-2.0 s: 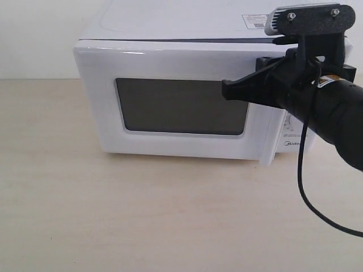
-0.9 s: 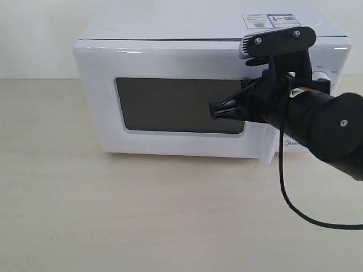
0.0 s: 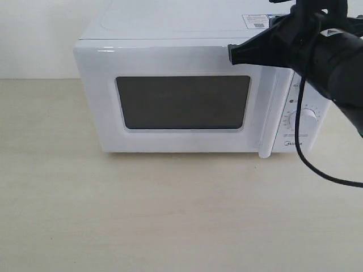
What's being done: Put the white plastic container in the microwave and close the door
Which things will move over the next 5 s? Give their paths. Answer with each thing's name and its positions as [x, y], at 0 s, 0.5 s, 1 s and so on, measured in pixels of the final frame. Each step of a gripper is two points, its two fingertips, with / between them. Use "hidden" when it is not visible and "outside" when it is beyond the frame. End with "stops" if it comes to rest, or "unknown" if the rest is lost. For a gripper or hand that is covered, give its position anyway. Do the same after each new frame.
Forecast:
robot's right gripper: [273, 22]/[273, 22] [310, 15]/[310, 15] outside outside outside outside outside outside outside outside outside

